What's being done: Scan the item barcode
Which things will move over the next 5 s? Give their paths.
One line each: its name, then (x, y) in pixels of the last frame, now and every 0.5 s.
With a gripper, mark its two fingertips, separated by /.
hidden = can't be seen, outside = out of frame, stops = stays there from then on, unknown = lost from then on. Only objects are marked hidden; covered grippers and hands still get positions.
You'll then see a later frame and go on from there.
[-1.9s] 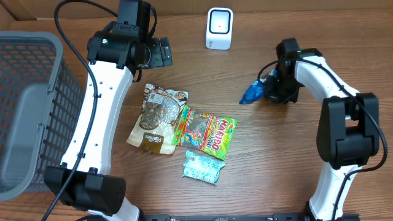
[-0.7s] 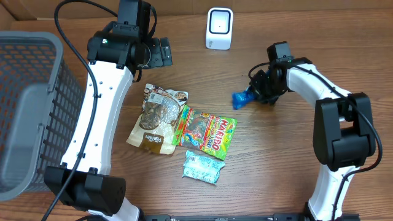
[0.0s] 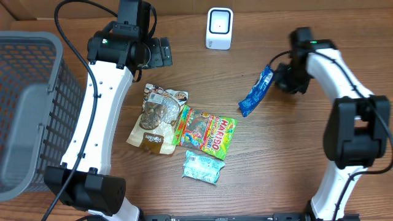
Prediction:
dark blue snack packet: (257, 91) (257, 91) (257, 91) (256, 92) (256, 93) (255, 93) (253, 93) (250, 92) (253, 93) (264, 97) (269, 98)
robot's right gripper: (279, 87)/(282, 88) (267, 77)/(267, 77) (268, 77)/(268, 77) (265, 76)/(265, 76) (255, 75)/(255, 75) (266, 72)/(270, 75) (267, 83)/(276, 91) (258, 86)/(263, 92) (257, 90)/(257, 90) (273, 88)/(273, 88) (273, 81)/(289, 88)

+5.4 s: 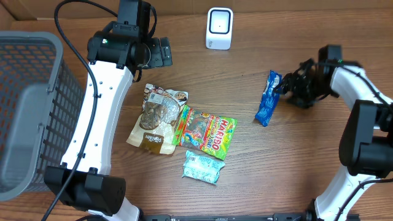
dark blue snack packet: (269, 98) (267, 98) (274, 103) (268, 98) (273, 97) (274, 96) (274, 96) (273, 98) (273, 99) (276, 95) (277, 97)
robot's right gripper: (271, 93)/(284, 101) (266, 99)/(271, 104) (275, 103)/(276, 104) (269, 96)/(270, 97) (262, 97)/(278, 97) (295, 67)/(312, 81) (274, 85)/(282, 97) (270, 92)/(271, 92) (274, 95)/(275, 95) (276, 87)/(277, 87) (265, 95)/(275, 95)

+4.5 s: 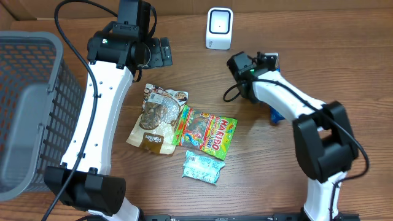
robot's right gripper: (276, 87)/(277, 87) (265, 95)/(275, 95) (271, 63)/(292, 69) (272, 80)/(289, 87) (270, 87)/(285, 90) (283, 83)/(294, 86) (276, 90)/(285, 93) (270, 93)/(276, 95) (268, 94)/(277, 98) (267, 88)/(281, 92) (274, 96)/(286, 100)

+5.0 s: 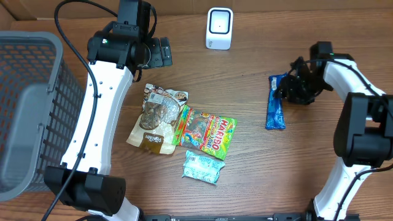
dark blue snack packet: (276, 102) (275, 104) (254, 87) (233, 71) (243, 58) (255, 63) (250, 75) (242, 88) (239, 93) stops
robot's right gripper: (274, 96)/(286, 100) (274, 105)/(275, 105) (267, 96)/(267, 96) (231, 72)/(231, 72) (238, 61)/(238, 61) (264, 68)/(264, 67) (235, 86)/(241, 83) (216, 97)/(229, 91) (244, 65)/(256, 63) (227, 82)/(235, 80) (227, 84)/(234, 83)

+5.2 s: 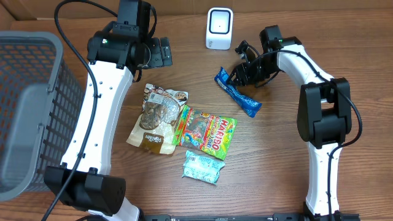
dark blue snack packet: (238, 93) (237, 71) (236, 48) (235, 26) (230, 22) (226, 24) (233, 30) (269, 62) (304, 94) (329, 117) (333, 118)
robot's right gripper: (227, 83)/(233, 82) (231, 84)/(231, 84) (226, 53)/(226, 53) (239, 17)/(239, 17) (231, 14)/(231, 14) (225, 21)/(225, 21) (223, 23)/(223, 23) (238, 40)/(238, 40) (308, 89)/(308, 89) (326, 95)/(335, 100) (336, 69)/(347, 74)

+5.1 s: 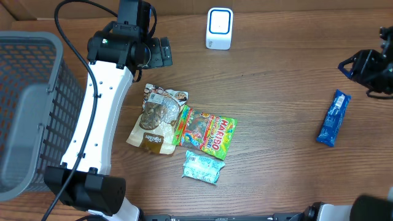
robot's right gripper: (339, 67)/(351, 72) (338, 75)/(358, 79) (335, 80)/(354, 85) (334, 81)/(353, 86) (331, 81)/(355, 87) (330, 81)/(356, 88) (328, 79)/(357, 87) (317, 73)/(343, 80) (313, 73)/(340, 79) stops

